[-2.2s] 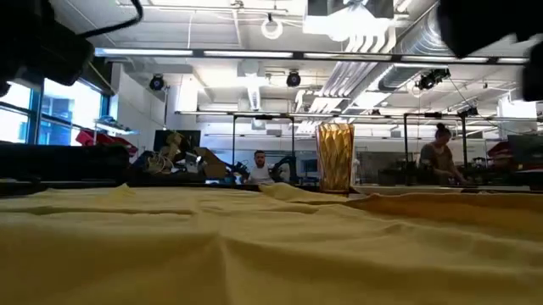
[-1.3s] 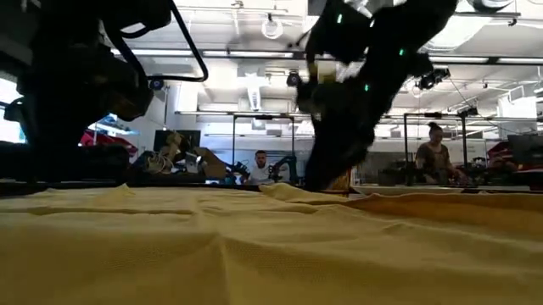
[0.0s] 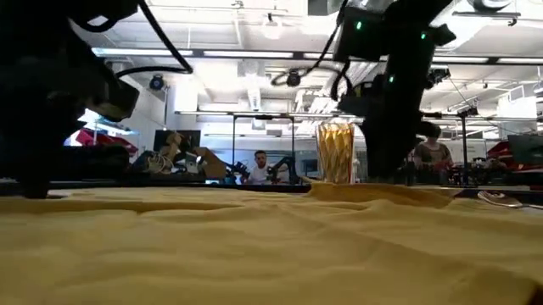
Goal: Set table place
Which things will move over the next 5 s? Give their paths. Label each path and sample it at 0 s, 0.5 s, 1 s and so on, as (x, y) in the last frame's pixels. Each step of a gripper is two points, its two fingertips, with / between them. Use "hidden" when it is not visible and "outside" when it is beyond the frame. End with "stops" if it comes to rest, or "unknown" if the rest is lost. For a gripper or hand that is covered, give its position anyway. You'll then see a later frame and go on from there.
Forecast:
yellow cloth placemat: (271, 247) (271, 247) (261, 245) (254, 242) (253, 241) (253, 241) (252, 241) (249, 238) (240, 232) (233, 225) (229, 223)
left gripper: (28, 197)/(42, 197) (46, 209)/(63, 209) (29, 198)/(37, 199) (31, 162)/(40, 163) (50, 163)/(61, 163) (83, 178)/(97, 178) (93, 185)/(108, 185) (111, 167)/(120, 167) (129, 122)/(136, 123) (92, 110)/(100, 110) (71, 108)/(80, 108)
right gripper: (372, 182)/(382, 182) (369, 190)/(380, 190) (375, 176)/(385, 177) (385, 193)/(396, 193) (376, 171)/(387, 174) (363, 139)/(373, 145) (366, 138)/(375, 144) (365, 135)/(374, 142) (361, 137)/(372, 144) (363, 164)/(377, 170) (356, 173)/(366, 178)

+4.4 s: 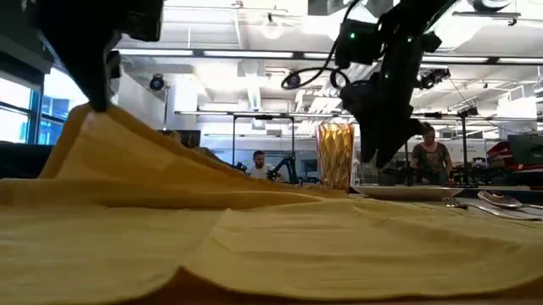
yellow cloth placemat: (233, 225) (230, 223) (227, 222) (227, 220) (227, 219) (227, 219) (227, 219) (229, 216) (222, 210) (215, 194) (207, 184)
left gripper: (97, 110)/(104, 110) (75, 108)/(84, 108) (64, 104)/(73, 104) (90, 93)/(98, 93) (111, 83)/(119, 83) (114, 83)/(122, 83) (118, 83)/(126, 83) (121, 80)/(127, 80) (132, 60)/(139, 60) (141, 15)/(150, 15) (112, 2)/(121, 2)
right gripper: (365, 162)/(379, 168) (358, 171)/(368, 177) (353, 176)/(360, 180) (358, 159)/(363, 163) (360, 151)/(365, 153) (351, 171)/(357, 175) (341, 191)/(350, 197) (354, 177)/(359, 181) (352, 150)/(357, 152) (328, 171)/(337, 175) (317, 178)/(327, 184)

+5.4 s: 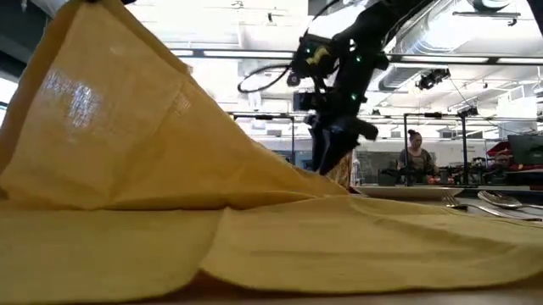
yellow cloth placemat: (202, 179) (202, 177) (222, 169) (242, 161) (236, 171) (230, 180) (223, 188) (211, 189) (206, 189) (214, 190) (208, 189)
left gripper: (88, 0)/(98, 0) (86, 0)/(95, 0) (115, 21)/(123, 20) (143, 42)/(150, 41) (117, 76)/(125, 74) (91, 110)/(100, 108) (69, 137)/(80, 135) (68, 138)/(78, 135) stops
right gripper: (315, 173)/(322, 176) (330, 186)/(341, 194) (351, 157)/(358, 161) (372, 127)/(376, 129) (394, 146)/(400, 150) (416, 164)/(424, 171) (436, 181)/(449, 189) (447, 192)/(472, 196) (462, 201)/(480, 207) (474, 196)/(481, 199) (476, 203)/(500, 209)

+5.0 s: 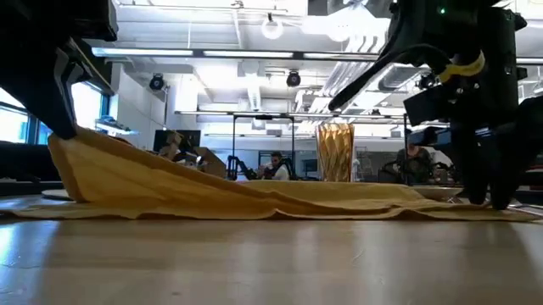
yellow cloth placemat: (208, 189) (229, 187) (232, 169) (236, 171) (184, 184) (174, 186) stops
left gripper: (64, 139)/(75, 136) (61, 141)/(71, 138) (53, 103)/(64, 101) (33, 118)/(44, 115) (21, 113)/(34, 110) (19, 111)/(31, 108) stops
right gripper: (476, 203)/(500, 209) (486, 197)/(493, 200) (484, 174)/(492, 176) (515, 182)/(524, 185) (509, 165)/(517, 167) (498, 194)/(525, 197) (498, 206)/(527, 211) (501, 210)/(525, 218) (504, 214)/(524, 225) (513, 217)/(530, 225) (524, 218)/(538, 224)

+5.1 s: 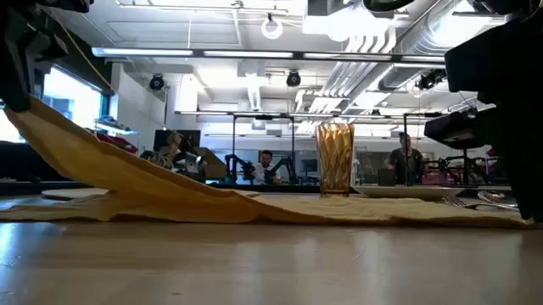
yellow cloth placemat: (176, 187) (213, 180) (224, 179) (236, 177) (266, 157) (277, 159) (271, 171) (257, 177) (244, 183) (266, 182) (270, 194)
left gripper: (16, 112)/(28, 108) (20, 109)/(33, 106) (36, 101)/(50, 98) (53, 94)/(66, 91) (108, 71)/(117, 69) (158, 66)/(166, 64) (141, 75)/(149, 72) (110, 96)/(120, 93) (80, 118)/(91, 114) (49, 130)/(62, 127) (19, 157)/(32, 154)
right gripper: (526, 219)/(540, 224) (541, 191)/(541, 194) (541, 176)/(541, 179) (541, 161)/(541, 164) (462, 124)/(467, 125) (420, 102)/(425, 103) (435, 104)/(440, 106) (484, 125)/(487, 127) (533, 147)/(534, 148) (541, 154)/(541, 156) (541, 172)/(541, 175)

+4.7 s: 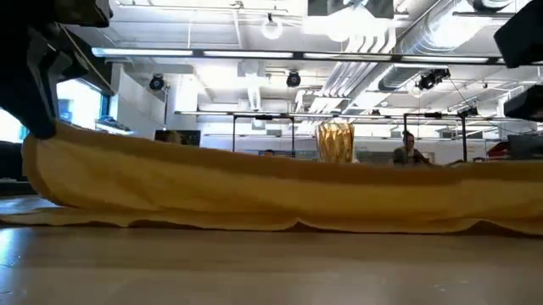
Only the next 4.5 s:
yellow cloth placemat: (267, 189) (271, 197) (267, 205) (262, 212) (257, 218) (256, 221) (258, 221) (262, 220) (281, 211) (289, 205)
left gripper: (41, 139)/(54, 136) (4, 169)/(18, 166) (3, 171)/(11, 166) (1, 173)/(4, 165) (0, 174)/(0, 165) outside (92, 150)/(105, 147) (191, 124)/(203, 111) (283, 106)/(294, 90) (345, 103)/(357, 87)
right gripper: (541, 169)/(541, 172) (541, 174)/(541, 176) (535, 189)/(541, 191) (526, 205)/(540, 206) (493, 187)/(507, 189) (450, 161)/(459, 164) (442, 184)/(451, 187) (424, 185)/(431, 187) (386, 138)/(393, 140) (371, 104)/(378, 106)

